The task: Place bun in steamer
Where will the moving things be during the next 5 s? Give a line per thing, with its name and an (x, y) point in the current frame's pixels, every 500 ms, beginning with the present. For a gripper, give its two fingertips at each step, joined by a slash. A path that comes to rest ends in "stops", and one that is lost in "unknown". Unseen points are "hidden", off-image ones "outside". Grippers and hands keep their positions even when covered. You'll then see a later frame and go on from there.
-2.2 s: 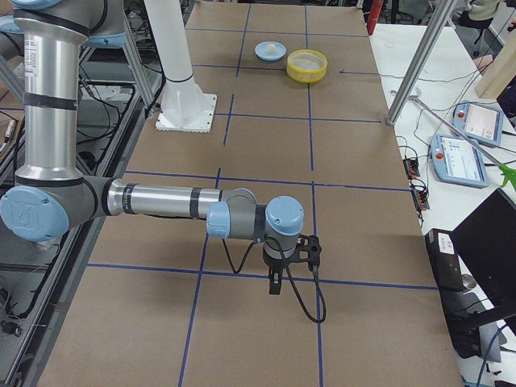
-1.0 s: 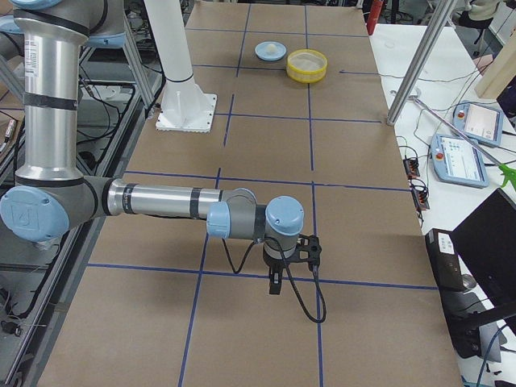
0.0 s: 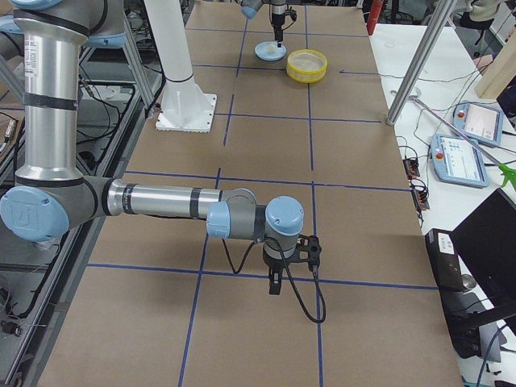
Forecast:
white bun: (271, 49) (271, 49) (271, 49) (271, 49) (271, 49) (272, 48) (284, 46) (296, 47) (300, 54) (304, 60) (306, 63)
right gripper: (279, 47)/(279, 42) (276, 49)/(276, 44) (273, 52)/(273, 46) (272, 53)/(272, 47) (272, 52)/(272, 47) (272, 52)/(272, 46) (284, 49)/(284, 44) (296, 51)/(296, 46) (299, 57)/(299, 52) (303, 64)/(303, 59) (305, 58)/(305, 53)

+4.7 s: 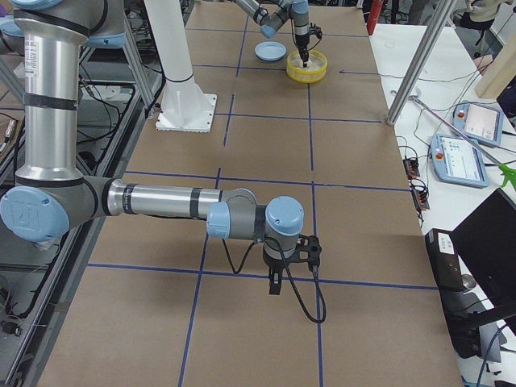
right gripper: (305, 67)/(305, 61) (306, 52)/(306, 46) (307, 36)/(306, 32) (308, 21)/(307, 17) outside outside outside outside outside outside outside

